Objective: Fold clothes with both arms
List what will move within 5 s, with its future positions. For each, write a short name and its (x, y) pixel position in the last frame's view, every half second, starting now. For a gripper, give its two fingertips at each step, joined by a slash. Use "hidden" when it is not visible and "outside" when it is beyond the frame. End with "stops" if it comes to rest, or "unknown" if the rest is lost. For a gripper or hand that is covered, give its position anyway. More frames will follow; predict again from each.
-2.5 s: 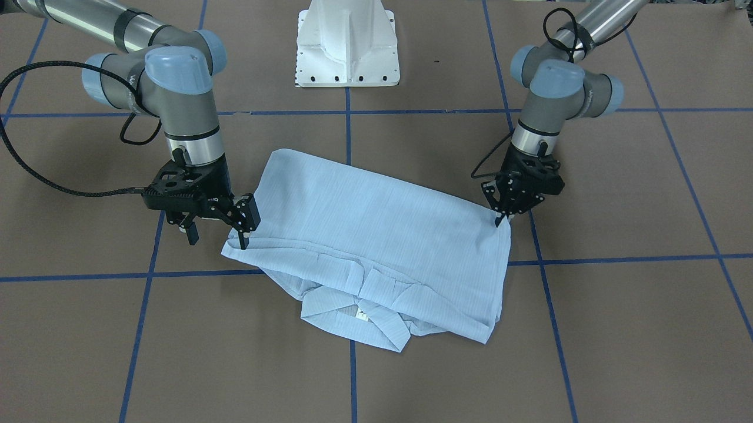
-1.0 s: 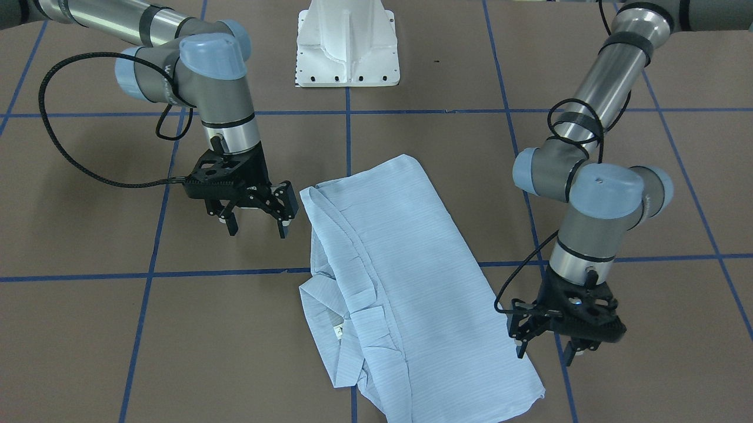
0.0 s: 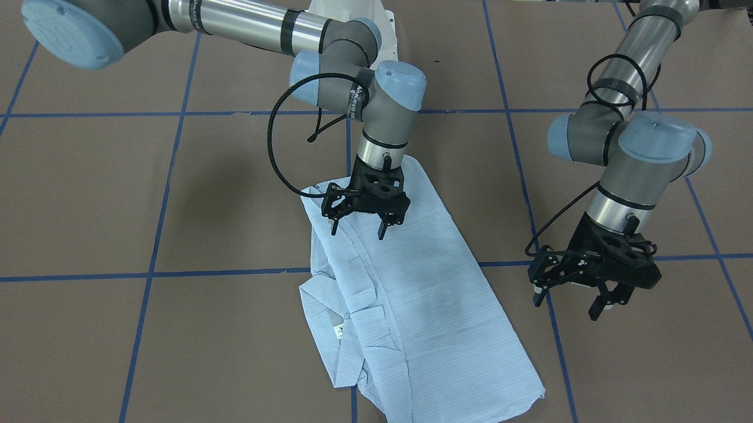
robot's right gripper: (377, 237)/(334, 233) (365, 234)/(328, 233) (359, 236)/(323, 236) (355, 237)/(320, 237) (340, 248)/(305, 249) (318, 263)/(279, 265) (355, 234)/(316, 236) (351, 217)/(324, 218) (342, 210)/(325, 211) (338, 207)/(322, 208) (333, 207)/(319, 209)

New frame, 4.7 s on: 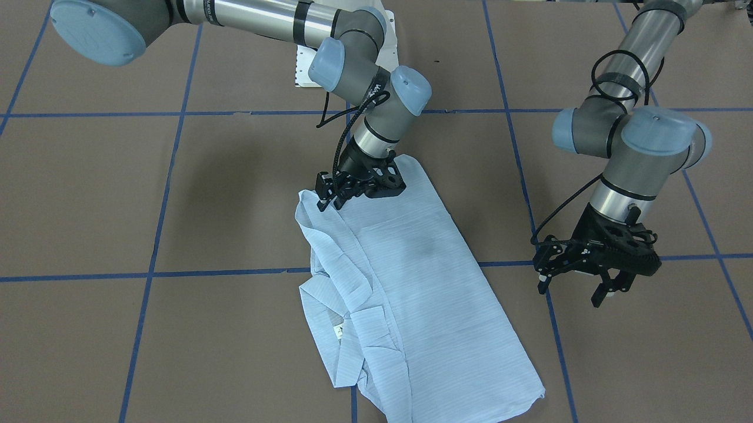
robot's left gripper: (591, 304)/(542, 292) (592, 304)/(542, 292) (590, 304)/(541, 292) (585, 302)/(537, 290) (584, 301)/(535, 290) (584, 300)/(536, 288) (585, 300)/(537, 288) (587, 299)/(539, 288) (588, 299)/(540, 288) (586, 298)/(538, 287) (554, 276)/(508, 264)
robot's right gripper: (336, 207)/(320, 209) (331, 208)/(321, 209) (311, 210)/(311, 210) (272, 221)/(272, 221) (290, 238)/(261, 240) (328, 248)/(283, 251) (347, 274)/(305, 276) (346, 291)/(305, 293) (326, 309)/(285, 310) (244, 354)/(194, 359) (255, 326)/(199, 334)

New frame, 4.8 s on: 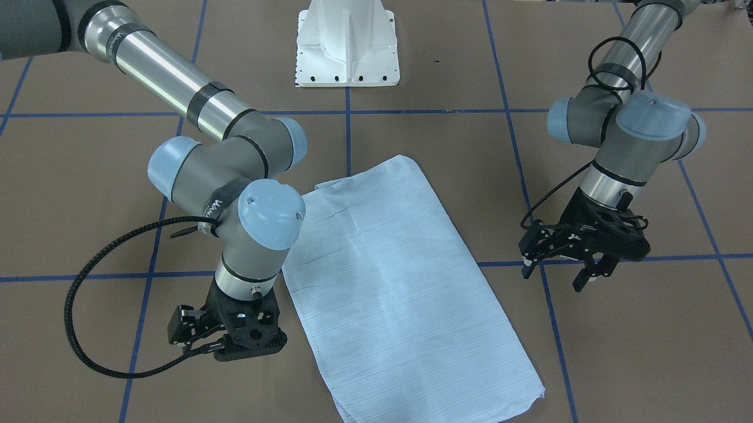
robot's left gripper: (573, 289)/(525, 277) (513, 244)/(471, 233) (462, 185)/(424, 186) (442, 169)/(413, 178) (431, 167)/(407, 176) (424, 165)/(401, 173) (421, 169)/(403, 175) (411, 172)/(408, 173) stops
robot's right gripper: (241, 344)/(185, 352) (269, 290)/(213, 297) (282, 236)/(229, 238) (293, 226)/(244, 227) (292, 226)/(244, 227) (294, 225)/(246, 227) (295, 225)/(247, 226) (295, 224)/(247, 226) (309, 212)/(268, 207) (330, 193)/(297, 182) (332, 186)/(304, 172)

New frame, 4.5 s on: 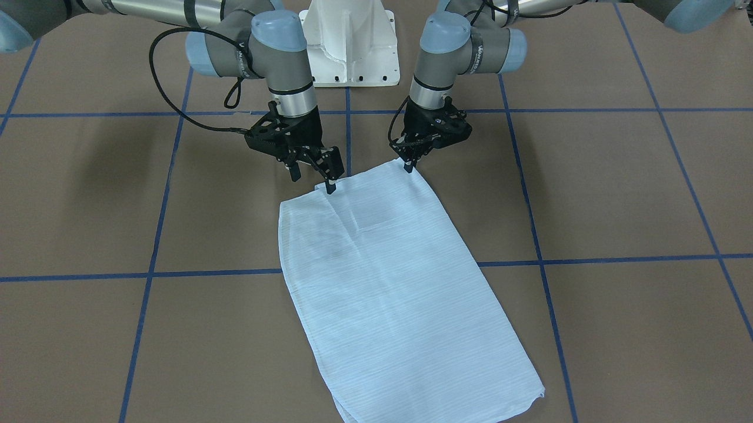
light blue shirt: (401, 296) (401, 296) (401, 296) (401, 296) (401, 296) (401, 296) (401, 296) (401, 296) (401, 296) (398, 292) (390, 284)
robot's left gripper: (409, 172)/(408, 172) (408, 171)/(408, 171) (409, 171)/(409, 171) (409, 171)/(409, 171) (410, 171)/(410, 171) (410, 171)/(410, 171) (411, 171)/(411, 171) (411, 171)/(411, 171) (411, 171)/(411, 171) (410, 171)/(410, 171) (397, 156)/(397, 156)
robot's right gripper: (330, 192)/(298, 181) (333, 186)/(305, 172) (339, 191)/(317, 178) (337, 191)/(320, 181) (334, 190)/(325, 184) (328, 190)/(324, 187) (329, 193)/(316, 184) (328, 194)/(315, 185) (332, 196)/(319, 188) (327, 194)/(327, 194) (319, 185)/(319, 185)

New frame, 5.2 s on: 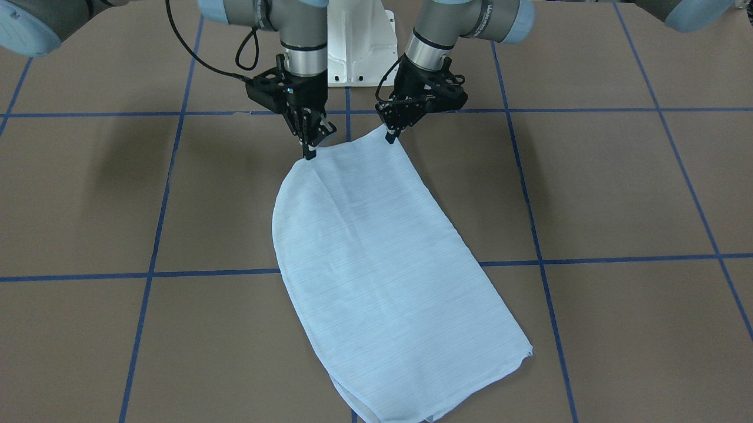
light blue shirt: (387, 281) (367, 232) (356, 207) (360, 224) (365, 241) (368, 250) (371, 252) stops
robot's left gripper: (389, 141)/(389, 141) (377, 83)/(377, 83) (384, 88)/(384, 88) (412, 140)/(412, 141) (436, 193)/(436, 193) (448, 240)/(448, 240) (456, 270)/(456, 270) (462, 279)/(461, 279) (496, 261)/(457, 261) (548, 191)/(499, 184) (664, 157)/(606, 146)
robot's right gripper: (310, 157)/(309, 157) (301, 84)/(301, 84) (305, 88)/(304, 88) (319, 138)/(319, 138) (342, 202)/(342, 202) (348, 248)/(348, 248) (350, 278)/(350, 278) (358, 288)/(357, 288) (382, 295)/(347, 286) (321, 274)/(265, 265) (90, 260)/(19, 267)

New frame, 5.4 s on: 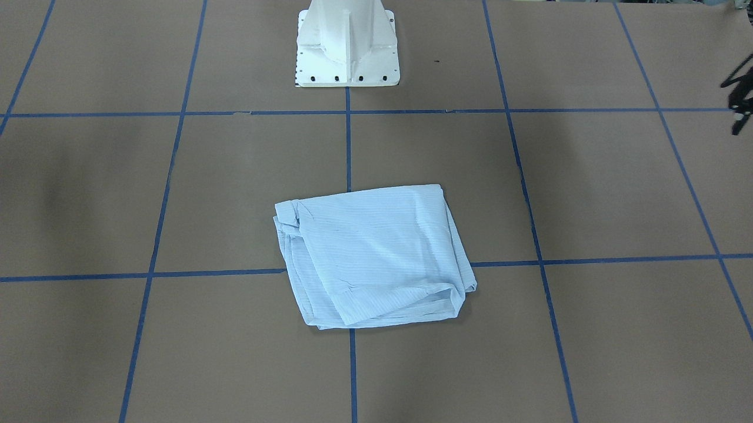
robot's left gripper: outside/(733, 133) outside outside outside stops

